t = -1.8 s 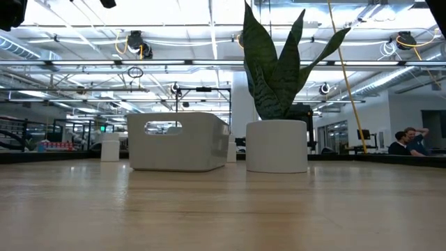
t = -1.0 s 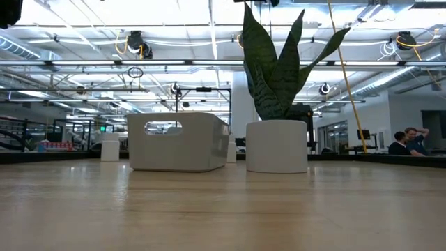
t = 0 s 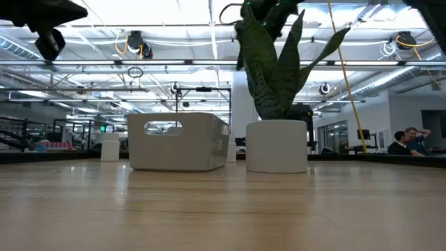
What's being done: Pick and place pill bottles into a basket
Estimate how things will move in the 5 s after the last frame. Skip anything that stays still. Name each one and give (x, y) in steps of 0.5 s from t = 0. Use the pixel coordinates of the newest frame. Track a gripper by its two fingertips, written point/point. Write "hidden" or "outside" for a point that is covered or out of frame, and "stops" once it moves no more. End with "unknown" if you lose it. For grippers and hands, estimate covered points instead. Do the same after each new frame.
white pill bottle: (229, 149) (229, 149) (228, 149) (227, 149) (226, 149) hidden hidden hidden (83, 152) hidden hidden
robot's left gripper: (88, 13)/(88, 13) (83, 24)/(83, 23) (83, 23)/(83, 22) (83, 22)/(83, 22) (84, 22)/(84, 22) (85, 25)/(83, 20) (85, 24)/(83, 20) (85, 25)/(83, 21) (84, 9)/(82, 4) outside (37, 12)/outside
robot's right gripper: (236, 66)/(246, 74) (224, 97)/(236, 104) (223, 114)/(235, 118) (227, 126)/(239, 130) (223, 129)/(234, 133) (224, 130)/(229, 132) (221, 129)/(224, 129) (201, 101)/(206, 104) (178, 55)/(185, 63) (148, 16)/(159, 28) outside

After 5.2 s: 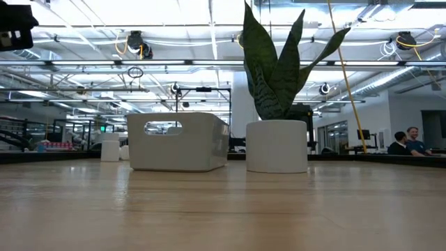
white pill bottle: hidden hidden hidden hidden hidden hidden hidden hidden hidden (151, 36) (178, 73)
robot's left gripper: (35, 22)/outside (26, 42)/outside outside outside outside outside outside outside (64, 47)/(78, 26) (144, 39)/(154, 23) (173, 70)/(181, 60)
robot's right gripper: outside outside/(315, 1) (338, 44)/(336, 49) (337, 49)/(336, 53) (337, 51)/(336, 55) stops

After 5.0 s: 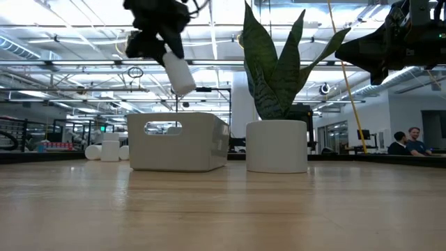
white pill bottle: (178, 73) (183, 115) (186, 132) (188, 141) stops
robot's left gripper: (173, 70)/(181, 60) (180, 108)/(188, 103) (183, 133)/(191, 131) (185, 129)/(196, 125) (182, 90)/(193, 81) (124, 67)/(136, 61) (107, 66)/(119, 62) (115, 83)/(127, 79) (108, 113)/(126, 109) (99, 135)/(118, 133) (103, 135)/(121, 133)

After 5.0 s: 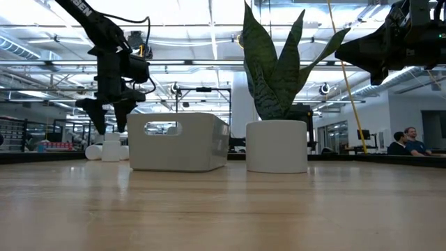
white pill bottle: (111, 147) (111, 147) (110, 147) (111, 139) (128, 118) (153, 93) (169, 89) (171, 116) (173, 142) (173, 144) hidden
robot's left gripper: (103, 135)/(121, 133) (101, 141)/(119, 140) (108, 141)/(118, 140) (105, 138)/(115, 136) (118, 106)/(128, 100) (155, 55)/(163, 45) (167, 94)/(174, 88) (174, 121)/(179, 118) (179, 137)/(184, 136) (177, 135)/(185, 133) (165, 94)/(175, 93)

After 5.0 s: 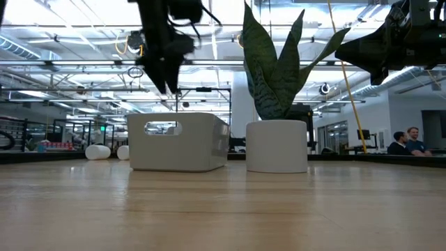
white pill bottle: (98, 152) (98, 152) (98, 152) (98, 152) (102, 152) (106, 152) (105, 152) (109, 133) (120, 84) (125, 53) (106, 89)
robot's left gripper: (165, 94)/(175, 93) (124, 87)/(139, 88) (102, 124)/(117, 125) (99, 141)/(115, 142) (100, 146)/(117, 147) (96, 152)/(113, 154) (101, 157)/(112, 158) (108, 145)/(119, 146) (131, 86)/(142, 83) (130, 45)/(141, 41) (107, 81)/(117, 75)

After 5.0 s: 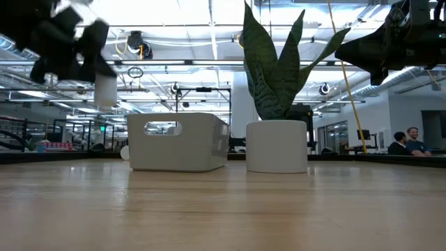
white pill bottle: (106, 89) (102, 129) (106, 143) (107, 147) (116, 146) stops
robot's left gripper: (107, 81)/(117, 75) (105, 119)/(115, 117) (107, 136)/(118, 135) (105, 145)/(120, 142) (114, 134)/(129, 129) (120, 107)/(135, 97) (94, 63)/(106, 46) (104, 75)/(114, 64) (122, 101)/(133, 95) (111, 122)/(122, 119) (109, 133)/(119, 130)

